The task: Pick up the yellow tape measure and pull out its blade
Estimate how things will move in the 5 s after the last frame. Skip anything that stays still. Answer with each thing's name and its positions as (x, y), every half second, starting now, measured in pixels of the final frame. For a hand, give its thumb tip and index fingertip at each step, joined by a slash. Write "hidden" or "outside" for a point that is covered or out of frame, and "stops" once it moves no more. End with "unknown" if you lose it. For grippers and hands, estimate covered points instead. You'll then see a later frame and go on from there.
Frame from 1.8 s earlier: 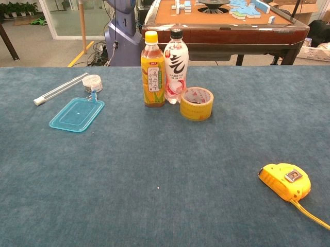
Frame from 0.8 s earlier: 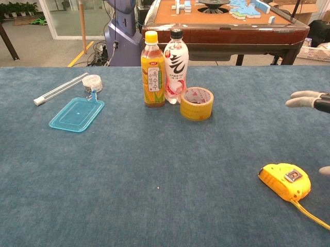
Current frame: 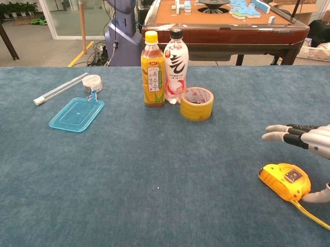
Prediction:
yellow tape measure: (286, 182) (255, 152) (249, 148) (249, 147) (253, 146) (252, 145) (251, 144) (251, 144) (252, 146) (253, 148) (242, 138)
right robot hand: (303, 198)/(262, 137) (271, 162)/(241, 110) (271, 168)/(240, 115) (257, 161)/(234, 110) (272, 152)/(251, 102) (266, 152)/(244, 104) (259, 155)/(238, 113) (256, 159)/(235, 127) (258, 162)/(238, 133) (258, 163)/(240, 136) (243, 151)/(230, 125)

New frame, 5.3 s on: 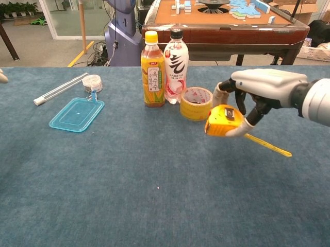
yellow tape measure: (225, 121) (179, 105) (149, 103) (138, 105) (130, 107) (126, 109) (123, 111) (121, 112) (122, 111) (124, 112) (127, 111)
left robot hand: (0, 126)/(7, 80) (56, 100)/(57, 52) (80, 103)/(78, 60) (95, 105)/(92, 63) (106, 108)/(102, 65) (110, 109)/(105, 68) (111, 109)/(104, 69) (111, 109)/(105, 71) (111, 110)/(104, 72) (110, 110)/(102, 73) (106, 109)/(98, 73)
right robot hand: (226, 134)/(214, 107) (179, 119)/(173, 89) (146, 116)/(147, 88) (135, 118)/(137, 90) (126, 119)/(130, 92) (120, 121)/(126, 94) (116, 123)/(123, 96) (115, 123)/(121, 96) (115, 122)/(122, 96) (118, 122)/(124, 97) (122, 122)/(128, 96)

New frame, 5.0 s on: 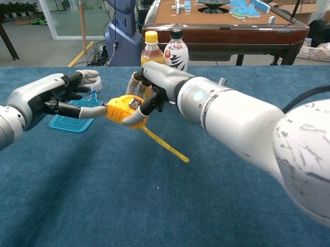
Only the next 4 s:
yellow tape measure: (127, 111) (130, 110) (133, 110) (135, 111) (137, 110) (141, 107) (160, 104) (195, 101) (221, 99)
left robot hand: (106, 109)/(98, 73) (102, 105)/(93, 70) (94, 102)/(85, 68) (88, 99)/(88, 84) (80, 95)/(83, 90) (80, 95)/(79, 90) (64, 89)/(62, 84) (39, 85)/(37, 80) (24, 85)/(22, 80)
right robot hand: (122, 122)/(128, 96) (126, 120)/(131, 95) (129, 121)/(134, 95) (131, 121)/(137, 96) (134, 121)/(139, 96) (137, 118)/(142, 93) (159, 114)/(160, 89) (199, 111)/(195, 87) (228, 110)/(219, 86)

